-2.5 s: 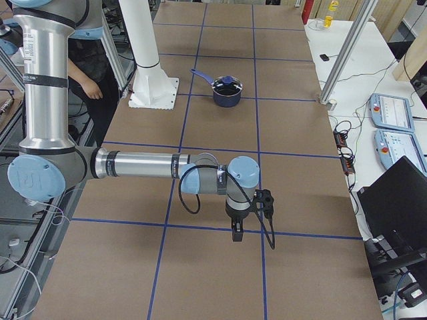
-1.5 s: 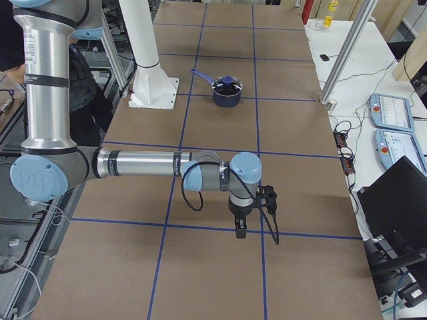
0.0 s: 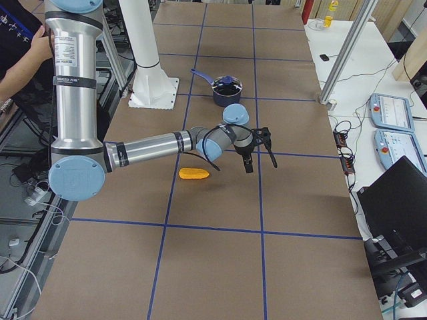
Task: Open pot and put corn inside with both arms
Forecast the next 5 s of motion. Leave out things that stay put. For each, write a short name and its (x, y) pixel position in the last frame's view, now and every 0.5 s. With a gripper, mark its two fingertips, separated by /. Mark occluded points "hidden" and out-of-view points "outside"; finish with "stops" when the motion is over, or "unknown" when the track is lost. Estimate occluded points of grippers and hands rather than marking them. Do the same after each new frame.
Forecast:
glass lid with blue knob: (227, 84) (227, 84) (227, 84) (227, 84) (227, 84) (227, 84) (227, 81) (227, 78) (231, 66) (239, 39) (236, 37)
robot's left gripper: outside/(251, 2) (252, 26)/(250, 30) (246, 44)/(246, 51) (238, 65)/(237, 74) (229, 72)/(228, 82) (228, 74)/(227, 83) (228, 76)/(227, 84) (228, 74)/(227, 80) (233, 53)/(231, 59) (244, 26)/(239, 31) (238, 21)/(233, 25)
robot's right gripper: (248, 153)/(251, 171) (242, 162)/(244, 180) (234, 171)/(236, 189) (230, 174)/(232, 192) stops

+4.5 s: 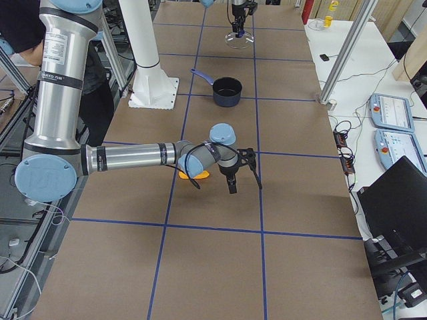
robot's left gripper: (244, 26)/(239, 31) (238, 21)/(233, 25) (235, 28)/(231, 31) (234, 30)/(230, 33) (235, 30)/(229, 34) (239, 23)/(233, 27) (243, 4)/(238, 9) outside outside stops
robot's right gripper: (231, 174)/(233, 192) (230, 174)/(233, 192) (231, 175)/(234, 193) (231, 175)/(234, 193) (231, 175)/(234, 192) (231, 174)/(234, 192) (232, 170)/(235, 188) (223, 158)/(225, 175) (206, 154)/(205, 171) (197, 158)/(196, 173) (196, 164)/(195, 178)

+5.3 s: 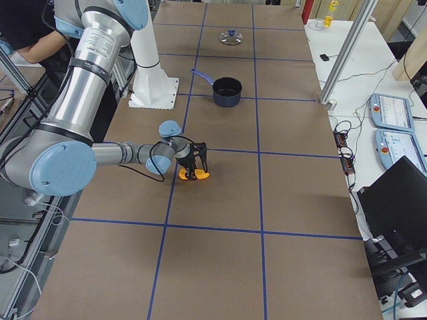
yellow corn cob: (193, 174) (202, 162) (211, 143) (220, 114) (229, 85) hidden hidden hidden hidden hidden (227, 91)
robot's right gripper: (196, 170)/(196, 179) (200, 165)/(200, 172) (218, 141)/(218, 147) (232, 105)/(232, 111) (232, 82)/(232, 87) (231, 76)/(230, 87) (249, 81)/(248, 93) (268, 116)/(273, 129) (261, 169)/(267, 187) (237, 206)/(241, 229) (231, 213)/(235, 236)

